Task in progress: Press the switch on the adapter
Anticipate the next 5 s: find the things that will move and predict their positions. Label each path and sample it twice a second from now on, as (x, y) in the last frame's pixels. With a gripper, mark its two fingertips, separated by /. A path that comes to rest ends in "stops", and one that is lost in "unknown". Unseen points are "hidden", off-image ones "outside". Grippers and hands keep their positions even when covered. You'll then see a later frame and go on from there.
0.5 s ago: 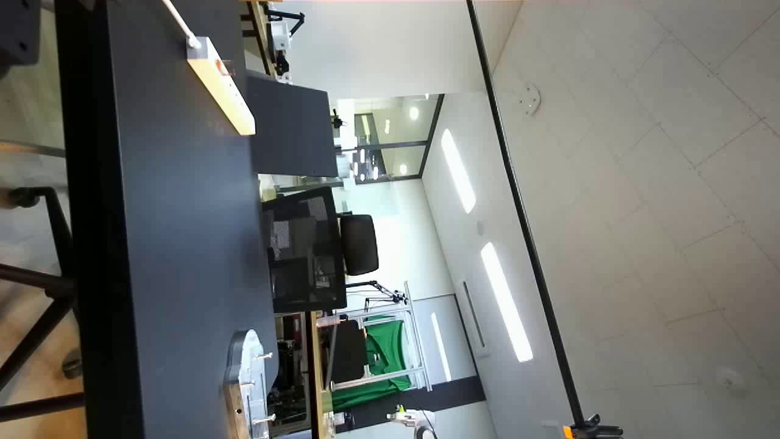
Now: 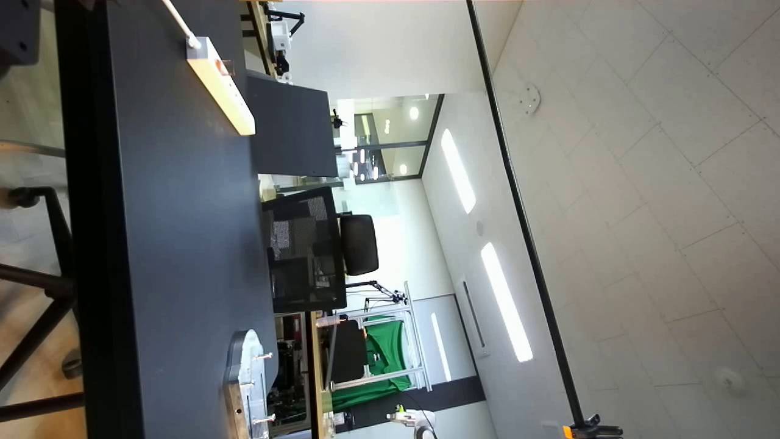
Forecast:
black robot gripper: outside outside outside (272, 33)/(273, 45) (265, 45)/(265, 53) (262, 50)/(262, 56) (252, 49)/(252, 55) (232, 47)/(233, 53) (222, 53)/(222, 59) (216, 59)/(217, 64) (214, 61)/(216, 66)

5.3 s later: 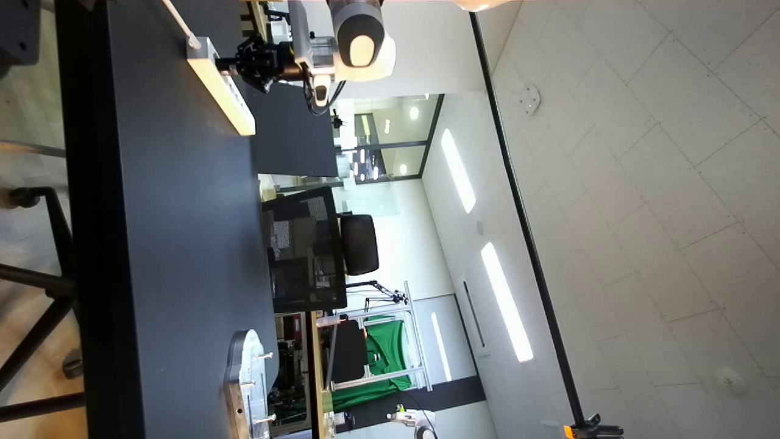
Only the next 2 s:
black robot gripper: (214, 61)/(216, 67) (216, 62)/(217, 68) (217, 63)/(218, 69) (248, 59)/(247, 70) (257, 45)/(252, 74)

